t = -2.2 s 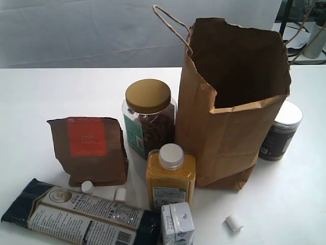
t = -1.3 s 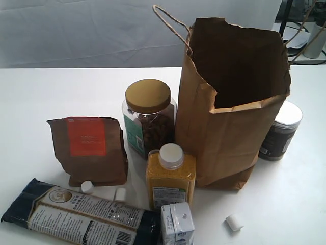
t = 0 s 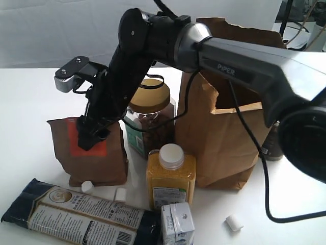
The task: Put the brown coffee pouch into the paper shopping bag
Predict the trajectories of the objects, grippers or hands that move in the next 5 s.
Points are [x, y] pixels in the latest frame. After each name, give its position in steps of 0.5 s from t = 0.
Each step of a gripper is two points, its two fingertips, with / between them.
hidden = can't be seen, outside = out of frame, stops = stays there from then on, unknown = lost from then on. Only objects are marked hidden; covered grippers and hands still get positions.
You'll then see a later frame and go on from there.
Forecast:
brown coffee pouch with red label: [91, 151] [94, 149] [95, 146] [95, 145] [100, 139] [98, 141] [95, 146] [84, 116] [69, 76] [119, 22] hidden
robot's right gripper: [83, 148]/[100, 127] [86, 151]/[99, 137] [73, 75]/[73, 75] [51, 89]/[58, 82] [71, 151]/[86, 125] [31, 105]/[53, 75] [64, 122]/[78, 91] [84, 150]/[91, 133] [70, 103]/[79, 85] outside outside

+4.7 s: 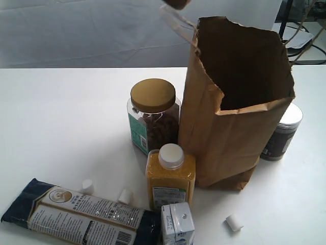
brown coffee pouch with red label: [176, 2] hidden hidden [234, 61] [230, 96] [225, 110] stops
robot's right gripper: outside outside outside [218, 46]/[237, 33] [218, 67]/[240, 51] [246, 19]/[253, 15] outside outside outside outside outside

